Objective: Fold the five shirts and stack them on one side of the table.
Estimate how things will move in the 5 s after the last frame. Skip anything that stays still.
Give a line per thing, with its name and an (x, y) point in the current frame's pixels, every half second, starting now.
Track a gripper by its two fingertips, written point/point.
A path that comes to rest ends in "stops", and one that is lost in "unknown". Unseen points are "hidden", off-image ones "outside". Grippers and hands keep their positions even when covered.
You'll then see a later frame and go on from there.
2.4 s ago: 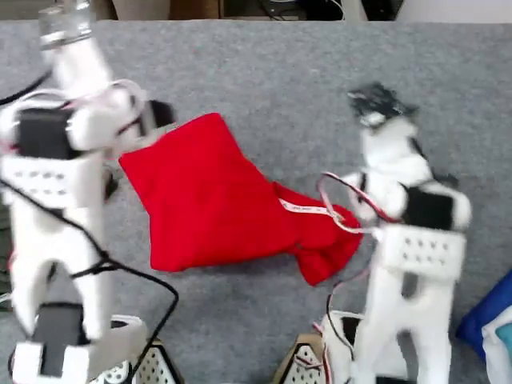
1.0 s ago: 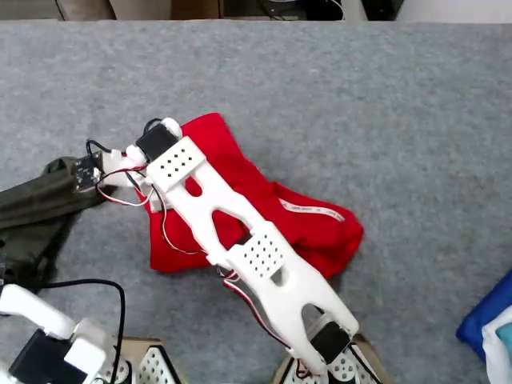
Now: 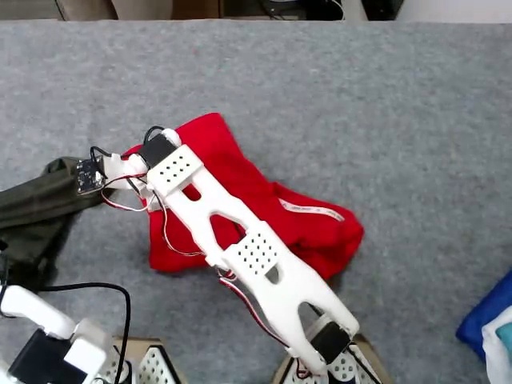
red t-shirt: (234, 206) (235, 203) (238, 194) (261, 179) (272, 180) stops
left gripper: outside outside outside (19, 224)/(30, 216) (106, 179)/(128, 163) (143, 149)/(167, 132) (152, 134)/(176, 118) (153, 134)/(176, 120) (154, 131)/(163, 125) (157, 130)/(165, 126) (161, 130)/(167, 126)
right gripper: (162, 206)/(162, 200) (164, 181)/(163, 175) (190, 138)/(192, 133) (299, 86)/(304, 83) (348, 98)/(353, 95) (351, 111)/(356, 109) (349, 117)/(354, 114) stops

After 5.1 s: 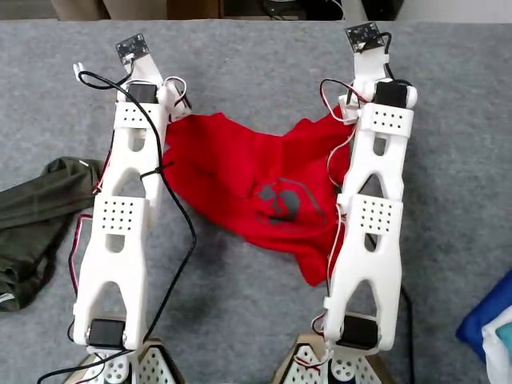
red t-shirt: (274, 183) (274, 183) (274, 183) (272, 182) (275, 166) (278, 122) (270, 139) (274, 174) (292, 156) (272, 137) (262, 134)
left gripper: (162, 130)/(167, 126) (163, 130)/(168, 126) (163, 130)/(167, 126) (161, 121)/(167, 119) (156, 90)/(162, 87) (101, 30)/(108, 27) (25, 57)/(33, 55) (1, 145)/(3, 143) (9, 136)/(18, 135) (18, 119)/(27, 119) (25, 103)/(33, 103)
right gripper: (350, 117)/(355, 114) (350, 117)/(355, 114) (350, 117)/(355, 114) (350, 116)/(355, 114) (360, 80)/(367, 78) (398, 10)/(410, 7) (468, 20)/(486, 21) (504, 40)/(510, 40) (503, 0)/(508, 0) (463, 1)/(485, 0) (443, 3)/(464, 1)

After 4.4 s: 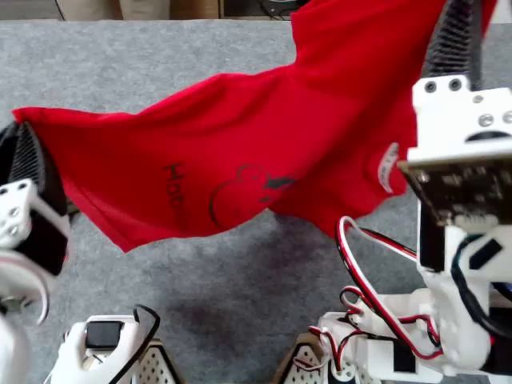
red t-shirt: (274, 138) (264, 135) (254, 132) (250, 145) (265, 221) (266, 204) (261, 180) (255, 179) (248, 178) (253, 184) (257, 202)
left gripper: (17, 122)/(26, 122) (23, 106)/(32, 106) (30, 90)/(38, 90) (30, 87)/(37, 87) (5, 131)/(8, 131) (25, 129)/(30, 129) (52, 113)/(60, 113) (74, 97)/(82, 96) (96, 80)/(104, 79) (113, 102)/(120, 101) (133, 133)/(139, 133)
right gripper: (467, 0)/(490, 0) (447, 3)/(468, 1) (427, 5)/(446, 2) (425, 25)/(441, 22) (496, 115)/(500, 116) (461, 74)/(473, 74) (412, 35)/(429, 32) (378, 46)/(393, 42) (345, 57)/(356, 52) (352, 67)/(362, 63) (358, 111)/(367, 107)

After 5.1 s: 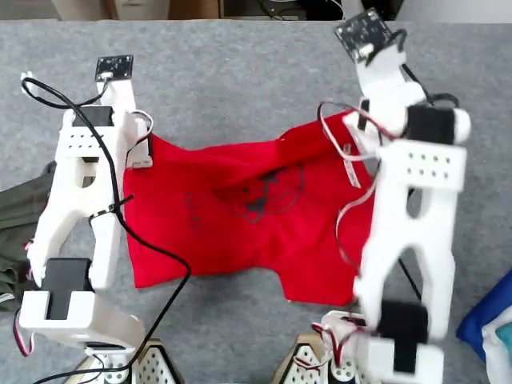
red t-shirt: (258, 206) (262, 218) (262, 221) (262, 224) (263, 226) (263, 229) (263, 230) (263, 231) (264, 229) (265, 224) (264, 224)
left gripper: (137, 139)/(143, 139) (145, 160)/(151, 161) (141, 175)/(148, 175) (138, 187)/(145, 187) (134, 197)/(144, 197) (122, 225)/(144, 226) (126, 219)/(146, 219) (130, 213)/(148, 211) (134, 206)/(150, 204) (132, 196)/(147, 194) (114, 185)/(130, 182)
right gripper: (359, 122)/(368, 118) (372, 190)/(380, 186) (368, 224)/(376, 219) (365, 255)/(372, 250) (366, 275)/(376, 267) (371, 282)/(390, 265) (363, 243)/(381, 228) (356, 204)/(373, 191) (358, 177)/(374, 165) (372, 171)/(387, 160) (369, 195)/(381, 179)

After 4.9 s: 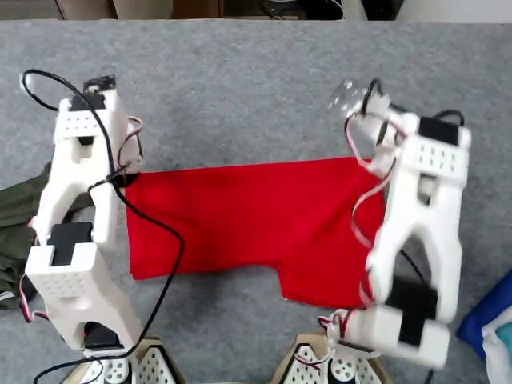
red t-shirt: (264, 224) (264, 224) (264, 224) (264, 224) (264, 224) (264, 225) (260, 223) (254, 218) (250, 215) stops
left gripper: (116, 184)/(131, 181) (107, 189)/(123, 187) (108, 212)/(125, 210) (109, 226)/(126, 224) stops
right gripper: (374, 178)/(388, 164) (348, 261)/(353, 241) (338, 275)/(335, 248) (330, 290)/(321, 258) (325, 293)/(320, 273) (324, 288)/(322, 280) (328, 264)/(328, 257) (328, 242)/(327, 236) (322, 211)/(321, 204) (317, 201)/(314, 191) (311, 197)/(307, 184)

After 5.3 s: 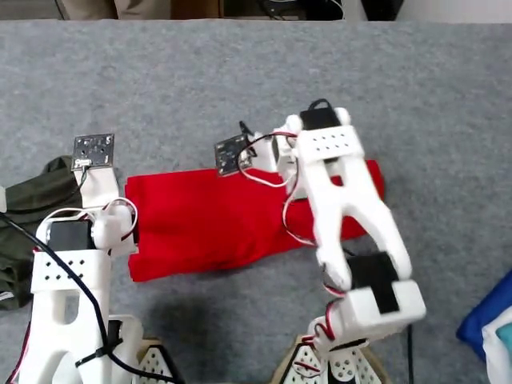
right gripper: (308, 195)/(302, 179) (327, 209)/(323, 190) (344, 234)/(342, 214) (338, 223)/(337, 206) (335, 200)/(334, 186) (336, 208)/(335, 195) (336, 217)/(336, 204) (334, 216)/(333, 204) (329, 194)/(328, 183) (322, 184)/(321, 170) (310, 205)/(306, 190)

